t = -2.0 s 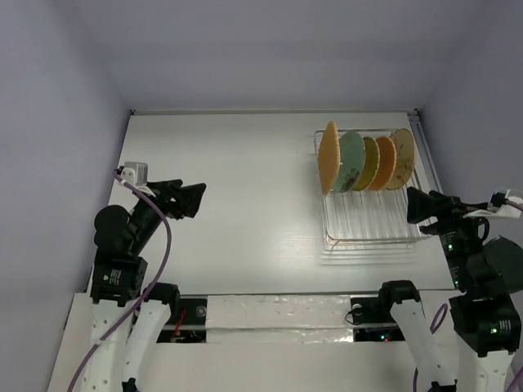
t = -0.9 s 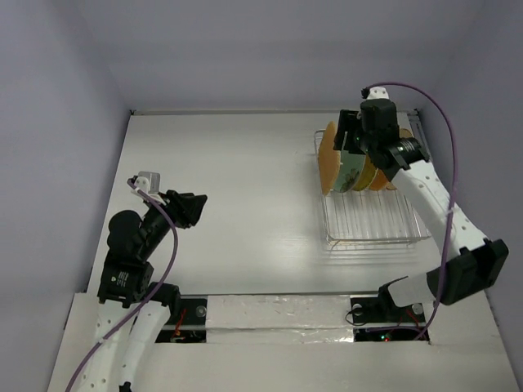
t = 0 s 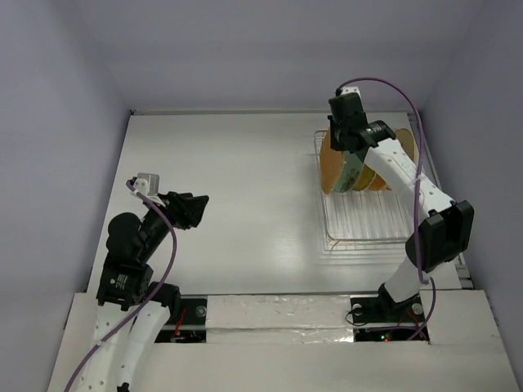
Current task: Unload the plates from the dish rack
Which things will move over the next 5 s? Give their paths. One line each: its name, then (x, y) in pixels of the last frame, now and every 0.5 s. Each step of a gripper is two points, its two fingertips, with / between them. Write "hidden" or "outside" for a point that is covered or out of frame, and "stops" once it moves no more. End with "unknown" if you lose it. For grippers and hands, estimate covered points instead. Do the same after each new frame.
square orange woven plate: (332, 158) (342, 132) (247, 149) (219, 173) (195, 178) stops
green flower plate: (348, 162) (346, 162) (346, 162) (346, 162) (346, 162) (346, 162) (346, 162) (346, 162) (340, 158) (322, 152) (267, 214)
left gripper: (209, 197)/(193, 194) (207, 196)/(190, 193) (204, 195)/(187, 193) stops
right gripper: (332, 148)/(337, 149) (346, 135)/(351, 137) (259, 137)/(262, 145) (232, 163)/(237, 168) (224, 168)/(237, 174) (299, 147)/(307, 153) (344, 159)/(357, 166) (349, 161)/(358, 165) (347, 160)/(352, 164) (338, 160)/(343, 165) (282, 200)/(287, 205)

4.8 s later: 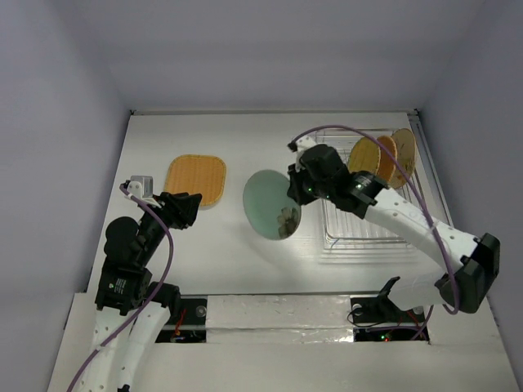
green flower plate: (272, 205) (257, 230) (250, 216) (251, 213) (259, 221) (264, 225) stops
left gripper: (202, 194)/(189, 193) (203, 194)/(186, 193) (197, 178)/(189, 176) (197, 168)/(193, 166) (200, 169)/(196, 167) (192, 184)/(184, 184) (193, 193)/(182, 193) stops
right gripper: (288, 192)/(293, 198) (272, 216)/(277, 220) (267, 208)/(272, 213) (272, 215)/(276, 221) (281, 232)/(284, 238) (288, 231)/(290, 237) (343, 184)/(351, 193) (366, 163)/(377, 170) (368, 160)/(376, 165) (368, 159)/(377, 164) (371, 156)/(378, 160)

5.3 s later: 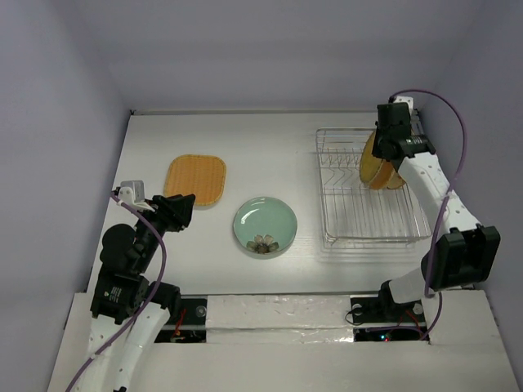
round yellow-green woven plate: (373, 157) (307, 144) (200, 166) (193, 174) (201, 180) stops
round orange woven plate: (381, 163) (381, 163) (381, 163) (381, 163) (381, 163) (381, 163) (381, 163) (382, 162) (385, 151) (364, 124) (264, 136)
left gripper: (195, 195)/(183, 194) (195, 194)/(179, 195) (194, 193)/(171, 196) (194, 193)/(171, 196) (193, 193)/(171, 196) (188, 196)/(175, 196) stops
right gripper: (373, 154)/(378, 157) (314, 149)/(319, 153) (215, 162)/(219, 166) (205, 166)/(210, 170) (209, 181)/(224, 182) (302, 171)/(314, 177) (372, 165)/(383, 172) (378, 168)/(388, 173) (384, 162)/(389, 165) (365, 144)/(371, 148) (279, 146)/(284, 154)

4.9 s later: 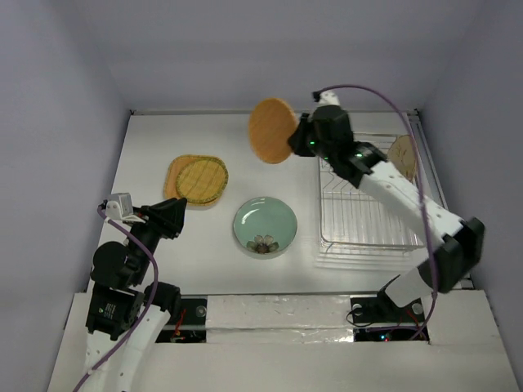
round orange woven plate: (273, 131) (229, 156) (191, 175) stops
beige bird plate: (400, 165) (400, 165) (400, 165) (400, 165) (400, 165) hidden (400, 165) (400, 165) (401, 165) (405, 159) (408, 138)
right gripper: (288, 141)/(293, 149) (242, 163)/(248, 170) (197, 180)/(211, 187) (204, 183)/(219, 186) (256, 175)/(261, 181) (372, 164)/(381, 172) (389, 165)/(402, 173) (389, 154)/(401, 162) (391, 156)/(400, 162) (398, 156)/(403, 159) (399, 142)/(405, 145)

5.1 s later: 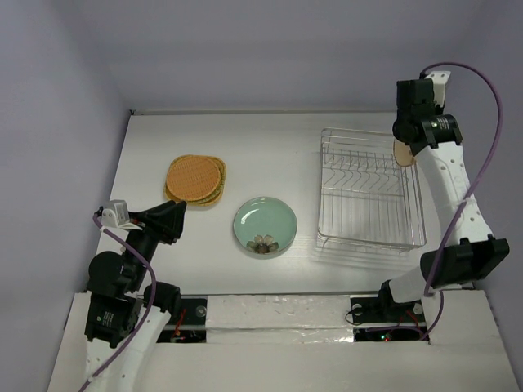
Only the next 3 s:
beige bird plate: (409, 134) (324, 147) (264, 207) (263, 215) (264, 218) stops
left gripper: (186, 202)/(175, 200) (189, 201)/(175, 199) (190, 198)/(174, 198) (189, 198)/(173, 198) (189, 198)/(173, 198) (189, 198)/(173, 198) (196, 198)/(168, 198)
right gripper: (400, 139)/(405, 142) (347, 162)/(352, 166) (290, 202)/(294, 206) (287, 211)/(292, 215) (287, 213)/(295, 217) (289, 218)/(306, 220) (312, 187)/(330, 209)

